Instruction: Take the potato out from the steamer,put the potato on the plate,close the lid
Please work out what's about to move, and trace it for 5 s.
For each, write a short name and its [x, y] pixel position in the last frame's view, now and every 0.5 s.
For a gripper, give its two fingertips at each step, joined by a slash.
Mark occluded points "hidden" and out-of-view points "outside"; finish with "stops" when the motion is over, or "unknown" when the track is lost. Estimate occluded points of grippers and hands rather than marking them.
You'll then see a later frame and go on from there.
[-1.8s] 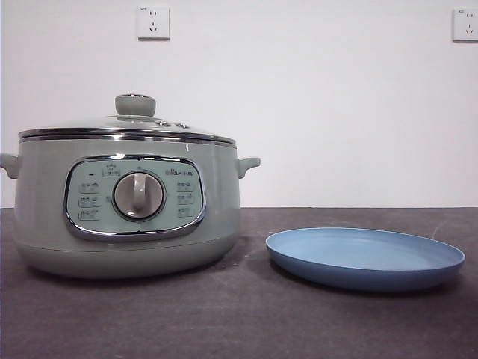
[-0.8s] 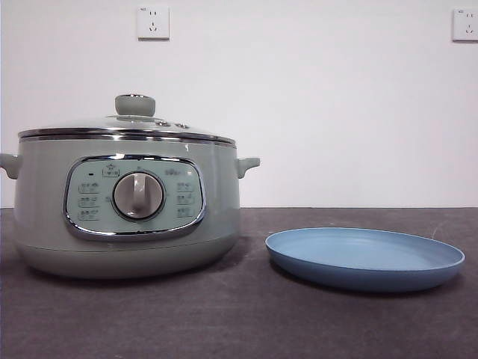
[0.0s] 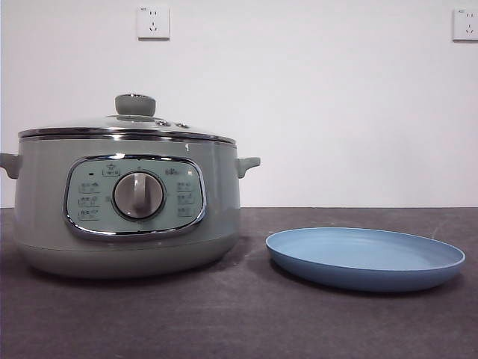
glass steamer lid with knob: [128, 124] [128, 124] [128, 124] [128, 124] [128, 124] [128, 124] [136, 40] hidden hidden hidden hidden
left gripper: outside outside [103, 9]/[142, 0] [112, 104]/[159, 90] [118, 113]/[168, 102] [121, 113]/[154, 111] [125, 22]/[157, 20] outside outside outside outside
right gripper: outside outside outside outside outside outside outside outside [131, 39]/[197, 62] [103, 138]/[170, 144] [97, 175]/[164, 180]

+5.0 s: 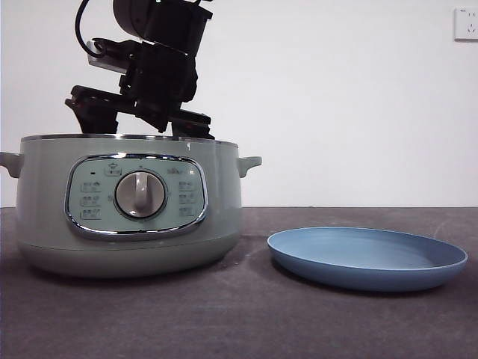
orange-brown potato: hidden hidden [155, 106] [282, 2] [348, 0] [373, 52] [358, 176] [359, 221] [362, 239] stops
right gripper: [97, 177]/[164, 182] [118, 177]/[155, 180] [137, 96]/[175, 96] outside outside [357, 38]/[396, 30] [340, 162]/[380, 157] [341, 206]/[381, 202] [337, 223]/[390, 224] [332, 149]/[398, 162] [345, 44]/[414, 68]

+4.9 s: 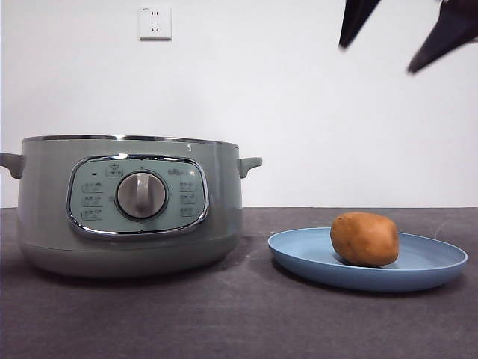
glass steamer lid with knob: hidden hidden [126, 64] [127, 117] [129, 118] [129, 124] stops
left gripper: outside outside [122, 38]/[155, 38] [123, 102]/[155, 101] [124, 103]/[156, 100] [123, 113]/[157, 110] [119, 113]/[164, 102] outside outside outside outside
right gripper: [342, 48]/[411, 72] [359, 28]/[428, 54] [375, 8]/[445, 37] [382, 13]/[453, 39] [381, 12]/[452, 38] [380, 11]/[451, 37] [371, 9]/[433, 33] [344, 0]/[385, 16] outside outside outside

